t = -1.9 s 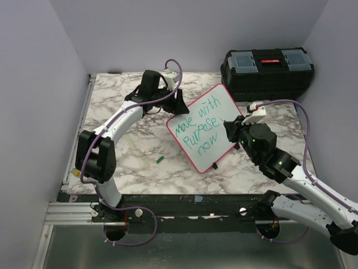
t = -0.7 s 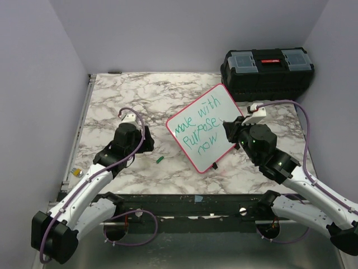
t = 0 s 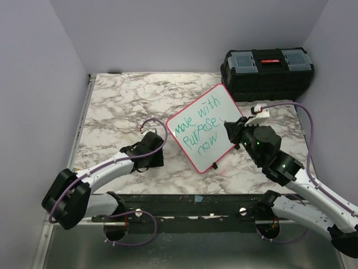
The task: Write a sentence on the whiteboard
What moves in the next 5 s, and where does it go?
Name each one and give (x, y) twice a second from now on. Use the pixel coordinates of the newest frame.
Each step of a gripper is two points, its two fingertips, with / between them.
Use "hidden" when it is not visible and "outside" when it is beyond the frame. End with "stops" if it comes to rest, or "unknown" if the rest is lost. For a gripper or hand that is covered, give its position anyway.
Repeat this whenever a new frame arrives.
green marker cap: hidden (164, 157) (167, 159) (168, 159) hidden hidden hidden hidden (164, 157) (164, 152) (169, 149)
white marker pen: (230, 124) (231, 124) (230, 125) (229, 125) (229, 125) (228, 125) (228, 125) (226, 126) (214, 133) (203, 140) (195, 144)
robot's left gripper: (151, 163)/(162, 162) (160, 160)/(164, 160) (164, 161)/(165, 161) (162, 161)/(169, 161) (166, 158)/(168, 158) (165, 161)/(171, 161) (166, 160)/(169, 160) (167, 163)/(168, 163) (163, 161)/(164, 161) (160, 153)/(161, 153) (168, 149)/(169, 150)
robot's right gripper: (226, 122)/(228, 122) (227, 122)/(229, 122) (225, 123)/(227, 123) (225, 123)/(226, 123) (224, 123)/(226, 123) (224, 123)/(226, 123) (224, 123)/(226, 123) (222, 124)/(223, 124) (209, 131)/(210, 131) (197, 139)/(198, 139) (191, 144)/(192, 143)

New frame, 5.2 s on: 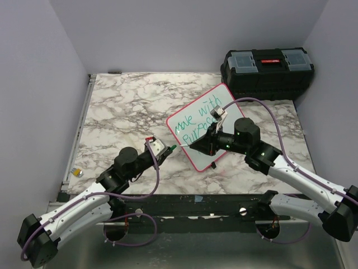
green marker cap: (173, 148) (176, 148) (176, 148) (176, 147) (176, 148) (177, 150) (178, 152) (181, 154) (182, 159) hidden hidden
white marker pen: (192, 145) (190, 145) (190, 145) (190, 144) (189, 145) (189, 147) (190, 150) (191, 152) (192, 156) hidden hidden
robot's left gripper: (172, 149)/(172, 150) (175, 149)/(175, 150) (175, 148)/(175, 149) (175, 148)/(175, 149) (175, 149)/(175, 149) (176, 150)/(176, 151) (178, 153)/(178, 154) (181, 155)/(181, 156) (182, 158)/(182, 159) (185, 174)/(185, 175) (185, 167)/(187, 175)
robot's right gripper: (190, 145)/(191, 144) (190, 146)/(190, 145) (189, 146)/(190, 145) (190, 144)/(191, 143) (189, 145)/(190, 144) (188, 147)/(189, 146) (188, 150)/(189, 149) (188, 152)/(189, 151) (188, 155)/(189, 154) (186, 169)/(186, 168) (183, 166)/(184, 165)

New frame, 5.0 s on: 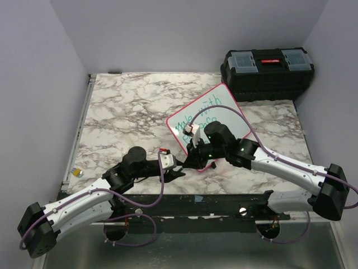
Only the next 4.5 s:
white marker pen: hidden hidden hidden hidden (164, 141) hidden hidden (154, 154) stops
robot's left gripper: (185, 166)/(186, 174) (185, 161)/(186, 165) (185, 162)/(185, 162) (179, 153)/(179, 153) (162, 151)/(162, 151) (154, 157)/(154, 157) (152, 156)/(161, 155) (149, 144)/(161, 143) (133, 126)/(152, 126) (124, 122)/(145, 122)
robot's right gripper: (183, 165)/(183, 164) (182, 162)/(183, 161) (182, 161)/(184, 159) (175, 150)/(189, 138) (183, 137)/(201, 129) (191, 136)/(210, 131) (193, 135)/(212, 130) (201, 129)/(221, 126) (217, 122)/(240, 121) (218, 125)/(241, 124)

